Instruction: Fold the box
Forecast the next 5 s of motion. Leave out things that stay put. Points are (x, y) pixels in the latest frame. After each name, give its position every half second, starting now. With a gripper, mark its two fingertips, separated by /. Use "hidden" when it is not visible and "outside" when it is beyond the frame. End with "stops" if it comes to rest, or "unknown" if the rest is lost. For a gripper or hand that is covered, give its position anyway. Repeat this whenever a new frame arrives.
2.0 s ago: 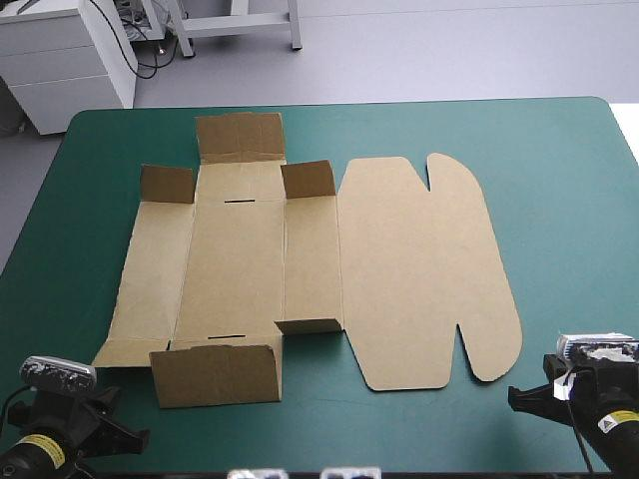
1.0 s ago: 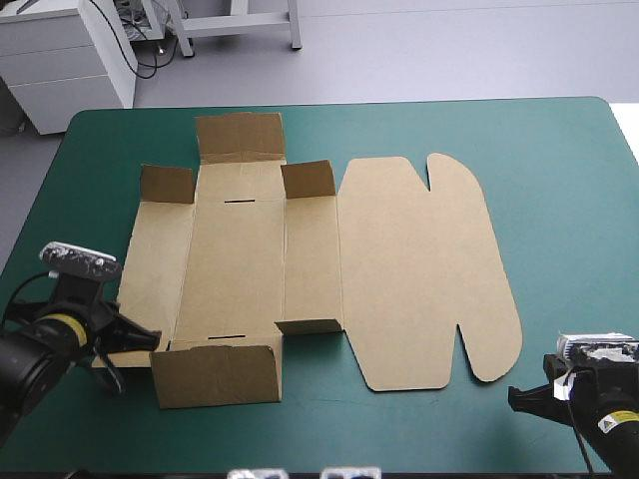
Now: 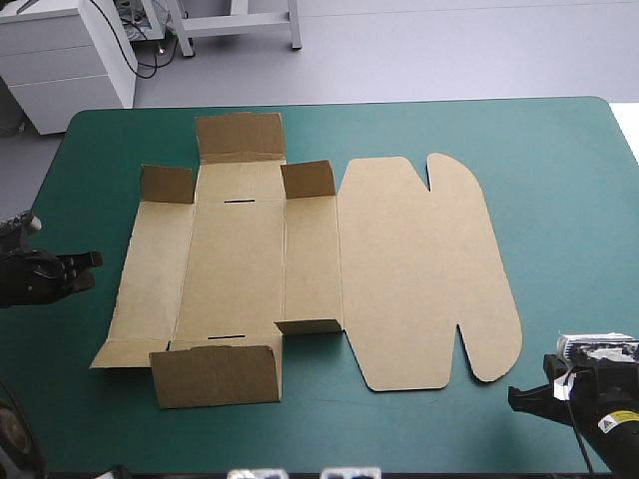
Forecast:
brown cardboard box: (312, 263) (312, 263) (312, 263) (312, 263) (318, 262) (318, 247) (342, 209) (358, 200) (357, 203) (355, 207) (359, 211)
left gripper: (94, 280)/(90, 288) (96, 289)/(91, 296) (118, 293)/(112, 302) (150, 290)/(145, 296) (166, 283)/(161, 287) (179, 239)/(175, 243) (235, 134)/(235, 138) (298, 95)/(298, 101) (314, 96)/(314, 102) (314, 100)/(314, 106) (322, 103)/(322, 109)
right gripper: (567, 385)/(573, 384) (568, 384)/(574, 383) (568, 381)/(574, 380) (568, 381)/(574, 380) (568, 381)/(574, 380) (568, 381)/(574, 380) (568, 381)/(574, 380) (568, 381)/(574, 380) (567, 374)/(573, 373) (570, 299)/(576, 298) (558, 170)/(564, 170)

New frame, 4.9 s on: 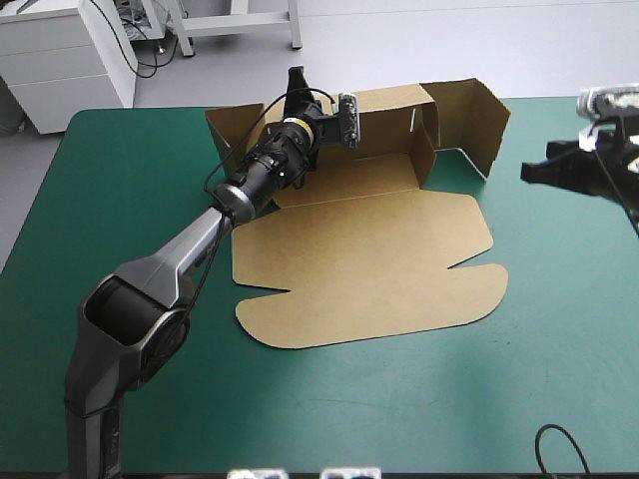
right gripper: (574, 180)/(580, 179) (513, 145)/(519, 145) (467, 122)/(473, 122) (468, 125)/(474, 125) (473, 105)/(479, 105) (476, 88)/(482, 88) (471, 93)/(477, 93) (466, 102)/(472, 102) (463, 115)/(469, 115) (463, 123)/(469, 123) (471, 129)/(477, 129)

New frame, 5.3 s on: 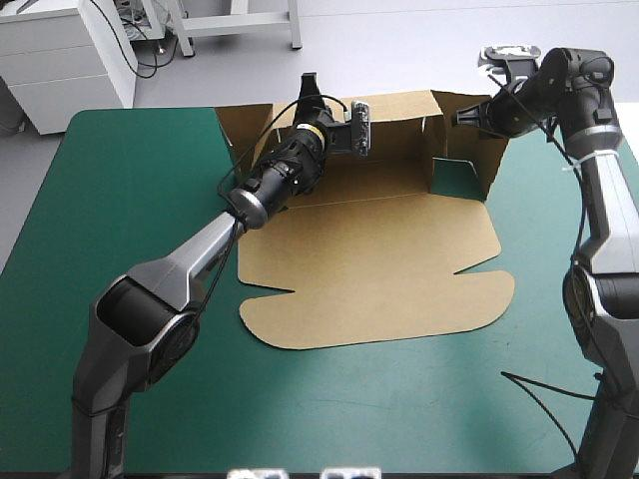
brown cardboard box: (365, 217) (364, 216) (355, 219) (353, 256) (366, 292) (373, 301) stops
left gripper: (332, 109)/(332, 115) (329, 108)/(329, 114) (317, 103)/(318, 110) (328, 125)/(328, 132) (342, 159)/(342, 166) (350, 171)/(350, 177) (350, 175)/(350, 181) stops
right gripper: (478, 136)/(484, 136) (487, 170)/(493, 170) (502, 154)/(508, 154) (530, 143)/(536, 143) (530, 144)/(536, 144) (524, 149)/(530, 149) (514, 154)/(520, 154) (503, 160)/(509, 160) (494, 177)/(500, 177) (490, 203)/(496, 203) (476, 228)/(483, 228)

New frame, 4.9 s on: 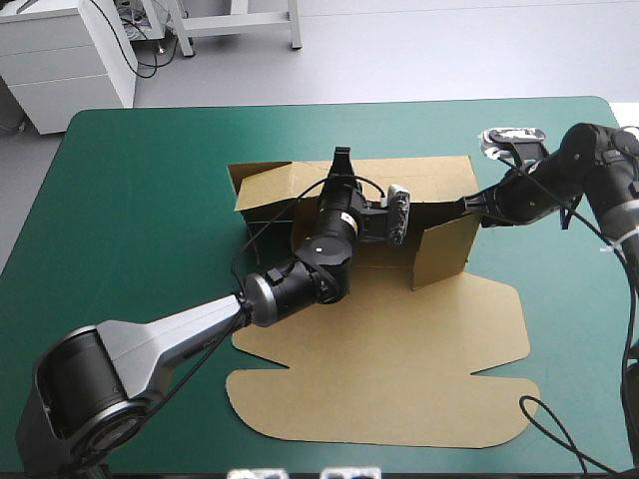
brown cardboard box: (375, 296) (374, 295) (379, 294) (383, 292) (387, 290) (390, 286) (392, 285) (386, 286) (372, 286) (356, 292) (348, 289)
left gripper: (347, 179)/(347, 185) (348, 178)/(348, 184) (348, 177)/(348, 183) (348, 175)/(348, 182) (355, 179)/(354, 189) (387, 198)/(384, 224) (386, 183)/(379, 234) (302, 159)/(295, 214) (166, 167)/(163, 192) (86, 194)/(86, 202) (86, 206)/(86, 214)
right gripper: (480, 225)/(486, 225) (464, 236)/(473, 238) (457, 231)/(472, 231) (450, 226)/(470, 223) (444, 219)/(468, 216) (442, 208)/(460, 207) (442, 203)/(456, 203) (440, 197)/(453, 197) (436, 185)/(446, 185) (425, 182)/(433, 182) (408, 179)/(417, 179)

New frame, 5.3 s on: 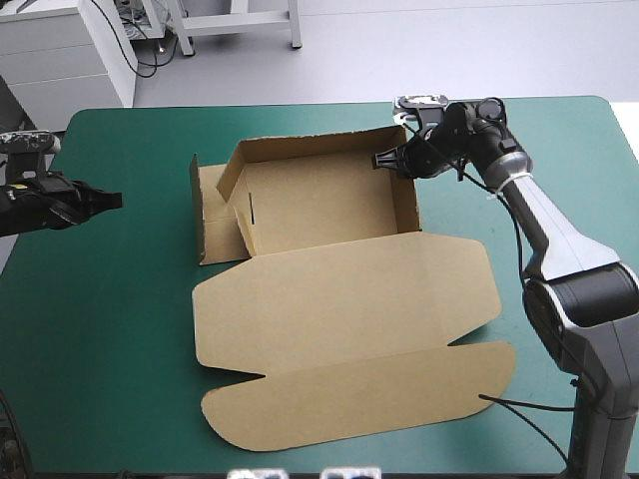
brown cardboard box: (345, 286) (341, 280) (337, 274) (333, 269) (338, 251) (338, 224) (344, 219) (341, 224) (330, 227) (323, 222) (321, 231)
left gripper: (87, 210)/(87, 217) (88, 212)/(88, 219) (88, 215)/(88, 221) (89, 217)/(89, 223) (90, 207)/(89, 213) (163, 161)/(163, 166) (201, 150)/(201, 155) (208, 145)/(208, 151) (205, 144)/(205, 151) (208, 147)/(207, 155) (206, 160)/(205, 169)
right gripper: (399, 177)/(408, 177) (398, 176)/(408, 176) (397, 174)/(407, 174) (394, 180)/(407, 179) (403, 150)/(413, 149) (418, 120)/(427, 119) (424, 116)/(433, 115) (411, 118)/(420, 117) (393, 121)/(402, 120) (387, 121)/(396, 120) (373, 121)/(382, 120)

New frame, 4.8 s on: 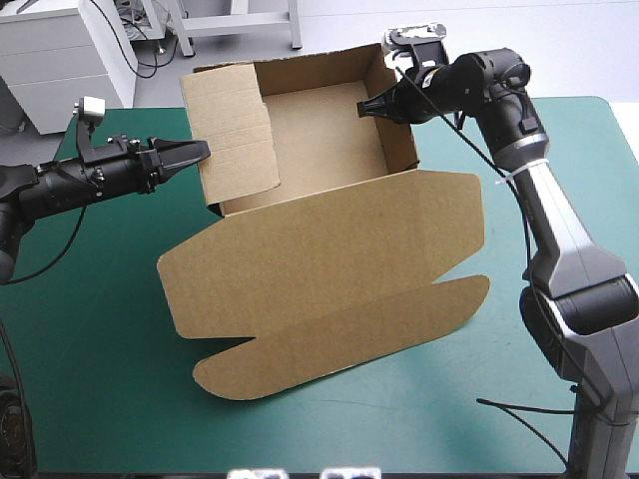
brown cardboard box: (321, 220) (321, 243) (318, 248) (322, 249) (302, 243) (292, 244) (281, 280) (296, 321) stops
left gripper: (210, 147)/(209, 156) (202, 175)/(201, 184) (202, 180)/(199, 189) (207, 184)/(204, 194) (205, 180)/(203, 189) (186, 181)/(178, 187) (200, 184)/(191, 185) (224, 226)/(215, 226) (237, 231)/(215, 229) (244, 221)/(206, 217) (237, 201)/(201, 198)
right gripper: (386, 120)/(395, 119) (359, 123)/(368, 121) (348, 125)/(357, 122) (347, 124)/(356, 121) (340, 125)/(349, 122) (343, 132)/(352, 130) (355, 173)/(364, 172) (366, 215)/(376, 214) (365, 214)/(382, 213) (366, 202)/(392, 200) (370, 191)/(396, 189)

